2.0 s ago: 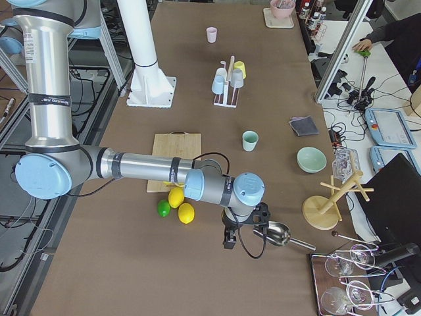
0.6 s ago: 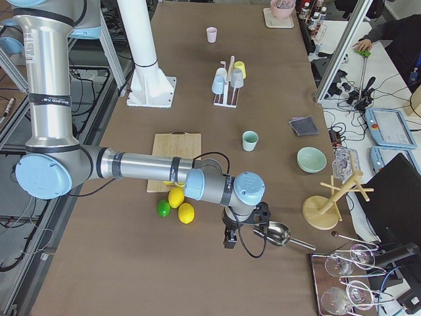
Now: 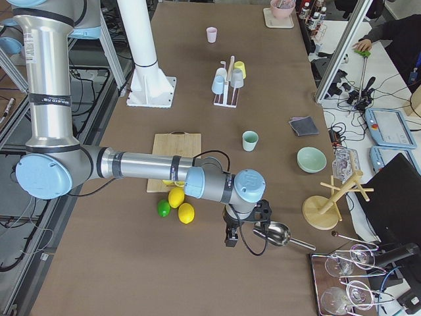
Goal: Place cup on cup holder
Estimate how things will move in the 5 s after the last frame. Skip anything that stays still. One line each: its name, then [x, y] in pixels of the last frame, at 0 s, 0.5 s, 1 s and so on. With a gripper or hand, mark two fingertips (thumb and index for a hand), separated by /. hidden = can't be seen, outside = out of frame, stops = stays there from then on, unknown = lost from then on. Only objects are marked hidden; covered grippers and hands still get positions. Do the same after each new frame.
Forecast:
human hand: [360, 45]/[353, 47] [375, 42]/[367, 43] [407, 33]/[401, 38] outside outside outside outside outside outside outside outside
robot's left gripper: outside outside outside outside outside outside [241, 5]/[238, 12] [242, 13]/[238, 19] [239, 20]/[234, 25] [233, 28]/[229, 33] [228, 31]/[224, 36]
robot's right gripper: [228, 217]/[228, 241] [229, 217]/[229, 241] [227, 218]/[227, 242] [229, 217]/[229, 241] [229, 216]/[229, 240] [229, 217]/[229, 241] [231, 214]/[230, 238] [241, 191]/[238, 213] [251, 161]/[250, 180] [258, 133]/[259, 149] [260, 119]/[264, 133]

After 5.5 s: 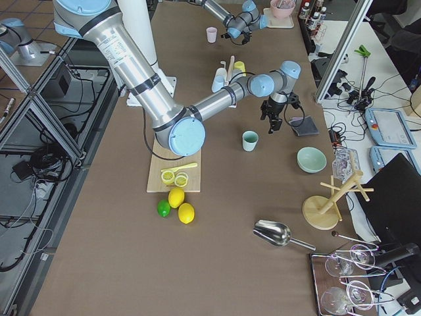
pink cup: [212, 35] [212, 35] [212, 35] [211, 34] [211, 34] [211, 34] [213, 32] [216, 31] [221, 30] [238, 38] [249, 43]
robot's left gripper: [225, 31]/[220, 36] [221, 31]/[216, 36] [219, 29]/[213, 35] [216, 29]/[211, 34] [214, 28]/[210, 33] [213, 30]/[209, 34] [212, 30]/[208, 34] [214, 27]/[211, 31] [221, 25]/[218, 28] [237, 33]/[234, 34] [254, 42]/[250, 43]
robot's right gripper: [262, 120]/[270, 133] [267, 129]/[277, 141] [263, 134]/[270, 147] [256, 133]/[262, 146] [251, 136]/[258, 148] [248, 137]/[256, 149] [248, 137]/[255, 150] [247, 138]/[255, 151] [245, 138]/[253, 150] [243, 140]/[251, 152] [247, 141]/[253, 149]

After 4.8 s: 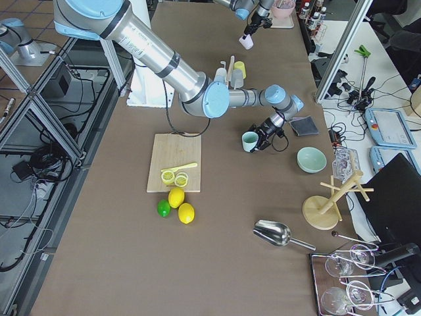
mint green cup: [250, 142] [260, 130] [269, 118] [276, 106] [282, 94] [278, 82] [271, 69] hidden hidden hidden hidden
pink cup: [247, 41] [251, 45] [251, 47] [241, 43] [232, 39] [226, 43] [222, 49] [222, 52] [224, 54] [225, 56] [224, 59]
robot's left gripper: [247, 38]/[243, 39] [257, 45]/[252, 46] [250, 45]/[244, 46] [241, 32]/[234, 33] [233, 36]/[226, 39] [224, 45]/[217, 48] [222, 49]/[215, 52] [224, 52]/[217, 55] [226, 52]/[220, 56] [226, 55]/[219, 59] [225, 58]/[218, 62]
robot's right gripper: [244, 143]/[250, 152] [252, 135]/[257, 144] [267, 119]/[273, 128] [279, 112]/[287, 120] [286, 94]/[293, 102] [286, 72]/[293, 80] [274, 59]/[281, 68] [258, 56]/[266, 65] [248, 57]/[257, 64] [247, 59]/[257, 66] [244, 62]/[253, 68]

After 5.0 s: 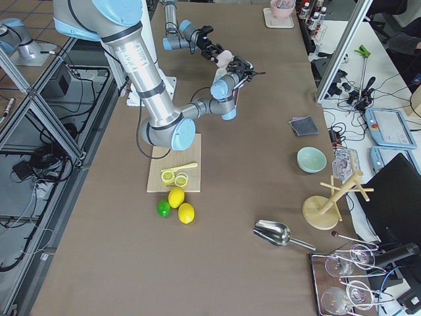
human hand: [420, 44]/[416, 47] [419, 41]/[415, 45] [419, 39]/[414, 43] [418, 36]/[413, 40] [417, 37]/[412, 42] [416, 39]/[410, 44] [416, 40]/[411, 45] stops
robot's left gripper: [225, 58]/[218, 62] [226, 53]/[216, 58] [225, 43]/[214, 47] [238, 33]/[233, 36] [240, 13]/[239, 17] outside outside outside outside stops
robot's right gripper: [244, 62]/[253, 68] [241, 64]/[250, 70] [240, 65]/[249, 71] [238, 66]/[251, 75] [255, 63]/[267, 73] [275, 69]/[287, 79] [277, 93]/[286, 104] [270, 111]/[277, 123] [260, 125]/[263, 138] [247, 164]/[249, 180] [233, 192]/[235, 212]

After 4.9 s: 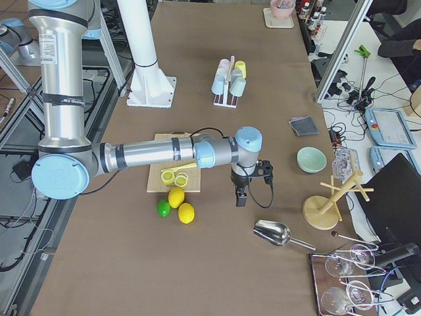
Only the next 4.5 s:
robot's right gripper: [236, 186]/[239, 205] [224, 208]/[225, 231] stops

